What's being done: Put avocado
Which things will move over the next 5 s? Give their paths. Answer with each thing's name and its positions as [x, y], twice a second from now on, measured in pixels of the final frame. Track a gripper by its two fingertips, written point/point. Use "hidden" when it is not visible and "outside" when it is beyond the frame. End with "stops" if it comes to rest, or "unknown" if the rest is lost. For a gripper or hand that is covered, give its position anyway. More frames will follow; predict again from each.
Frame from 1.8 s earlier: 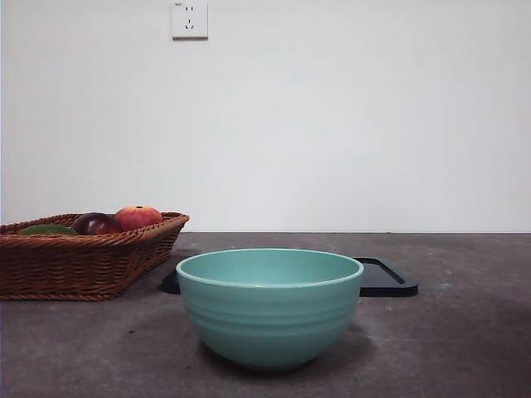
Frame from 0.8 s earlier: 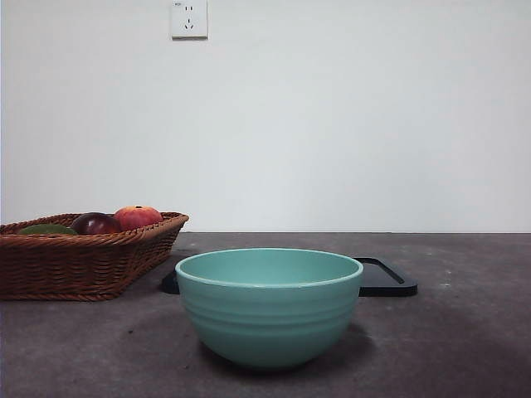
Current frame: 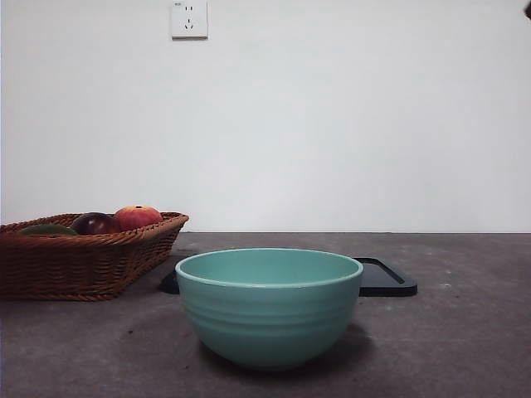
left gripper: outside outside outside outside outside outside [0, 155]/[78, 147] [1, 230]/[87, 220] [9, 272]/[93, 260] [13, 272]/[87, 264] [16, 271]/[82, 265]

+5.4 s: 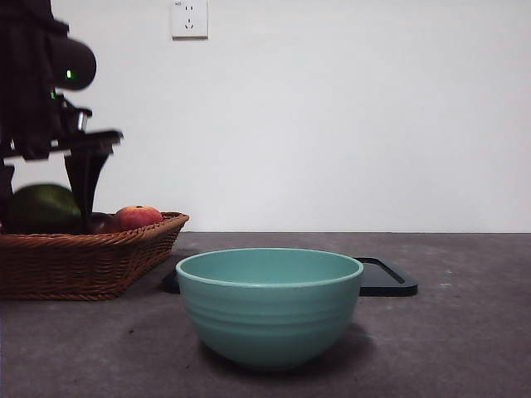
green avocado: [45, 211] [86, 112] [172, 85] [246, 151] [274, 237] [270, 285] [269, 299] stops
left gripper: [18, 237]/[86, 231] [61, 146]/[133, 128] [155, 131]/[227, 100] [219, 198]/[304, 172] [243, 275]/[331, 265] [237, 314]/[327, 310] [234, 257]/[334, 241] [236, 66]/[330, 8] outside outside outside
right gripper: outside outside outside outside outside outside outside outside outside [423, 98]/[473, 137] [324, 231]/[390, 246]

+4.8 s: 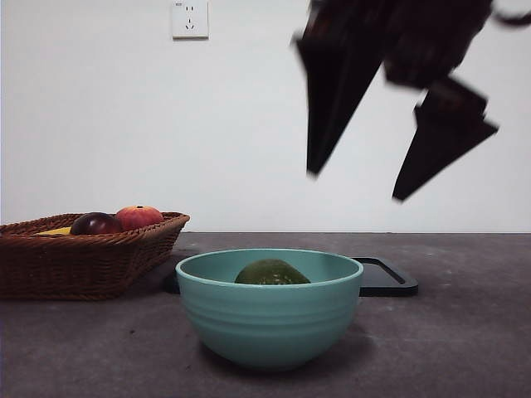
green avocado: [271, 300] [273, 299] [282, 272] [275, 241] [280, 248] stops
teal bowl: [270, 308] [272, 307] [288, 275] [277, 243] [280, 250] stops
right gripper: [313, 176]/[397, 201] [337, 296]/[381, 299] [339, 260]/[346, 259] [312, 233]/[330, 235] [300, 232]/[357, 241] outside outside outside outside outside outside

